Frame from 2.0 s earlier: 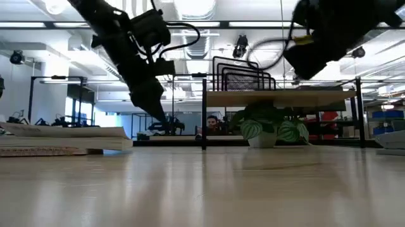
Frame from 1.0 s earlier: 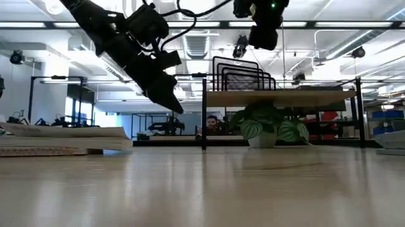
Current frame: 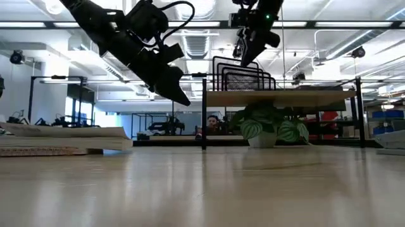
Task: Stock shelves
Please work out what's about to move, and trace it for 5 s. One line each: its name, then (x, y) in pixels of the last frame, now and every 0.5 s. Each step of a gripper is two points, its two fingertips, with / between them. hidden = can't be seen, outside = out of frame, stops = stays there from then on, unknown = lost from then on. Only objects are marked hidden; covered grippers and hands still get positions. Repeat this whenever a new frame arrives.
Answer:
black mesh file organizer: (244, 75) (244, 75) (244, 75) (245, 75) (243, 75) (241, 75) (241, 74) (238, 74) stops
wooden shelf with black frame: (282, 107) (282, 107) (282, 107) (282, 107) (280, 107) (278, 107) (277, 107) (274, 107) stops
right gripper: (242, 67)/(245, 67) (242, 73)/(245, 73) (242, 79)/(246, 79) (235, 75)/(238, 75) (229, 75)/(232, 75) (225, 76)/(227, 76) (223, 75)/(226, 75) (220, 75)/(223, 75) (221, 76)/(224, 77) (223, 68)/(227, 69) (212, 56)/(215, 57)

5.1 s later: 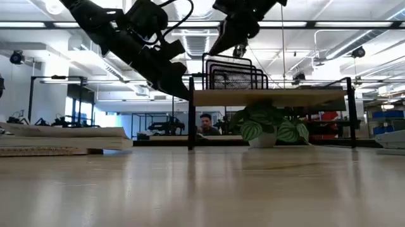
black mesh file organizer: (235, 73) (235, 73) (235, 73) (235, 73) (235, 73) (235, 72) (236, 72) (238, 67) (241, 59) (246, 54) (249, 57)
right gripper: (209, 54)/(212, 55) (206, 64)/(211, 66) (208, 67)/(213, 69) (209, 71)/(214, 73) (209, 77)/(213, 79) (209, 79)/(212, 80) (209, 77)/(212, 79) (211, 67)/(214, 68) (215, 57)/(217, 58) (221, 54)/(224, 56) (228, 47)/(232, 48)

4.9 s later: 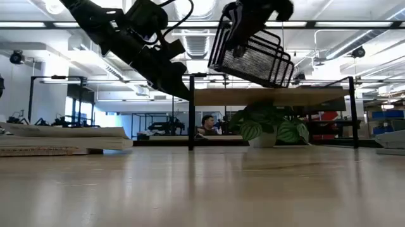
black mesh file organizer: (251, 51) (242, 80) (238, 87) (234, 93) (229, 97) (225, 96) (223, 95) (223, 96) (227, 104) (232, 114) (235, 120)
left gripper: (194, 100)/(190, 100) (194, 100)/(190, 100) (187, 105)/(184, 104) (180, 109)/(177, 108) (171, 108)/(169, 107) (161, 85)/(158, 85) (167, 49)/(165, 48) (175, 56)/(174, 50) (178, 67)/(176, 61) (178, 77)/(176, 72) (176, 86)/(176, 83)
right gripper: (226, 49)/(229, 50) (239, 39)/(243, 40) (230, 47)/(234, 49) (221, 56)/(225, 57) (212, 60)/(216, 62) (204, 60)/(208, 62) (200, 59)/(205, 61) (199, 60)/(204, 62) (210, 61)/(215, 62) (223, 61)/(229, 62) (244, 66)/(250, 67)

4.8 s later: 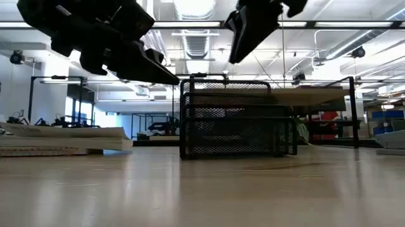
black mesh file organizer: (235, 120) (235, 120) (235, 120) (235, 120) (229, 120) (213, 119) (200, 119) (197, 119) stops
left gripper: (178, 83)/(177, 79) (172, 91)/(174, 88) (166, 83)/(169, 79) (165, 74)/(167, 70) (164, 68)/(166, 65) (163, 69)/(165, 66) (162, 71)/(164, 68) stops
right gripper: (230, 62)/(237, 62) (265, 73)/(270, 73) (304, 89)/(308, 90) (297, 111)/(301, 112) (283, 125)/(286, 126) (257, 125)/(261, 127) (240, 124)/(244, 126) (247, 111)/(251, 113) (257, 107)/(261, 110) (268, 120)/(272, 122) (266, 119)/(272, 121)

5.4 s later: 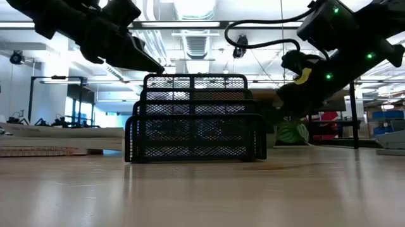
right gripper: (266, 120)/(274, 122) (267, 120)/(280, 123) (271, 124)/(287, 128) (271, 124)/(286, 128) (270, 125)/(284, 129) (267, 124)/(282, 128) (265, 125)/(279, 129) (263, 129)/(277, 133) (261, 136)/(274, 140) (258, 144)/(271, 147) (249, 144)/(262, 147)

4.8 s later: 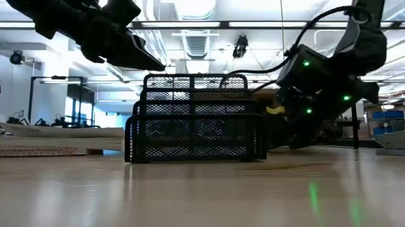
leafy plant in white pot: (263, 125) (262, 125) (261, 125) (260, 125) (260, 125) (257, 125) (255, 125) stops
right gripper: (251, 145)/(264, 148) (247, 143)/(260, 146) (246, 142)/(259, 144) (243, 140)/(256, 143) (240, 139)/(253, 142) (234, 138)/(247, 141) (229, 137)/(241, 140) stops

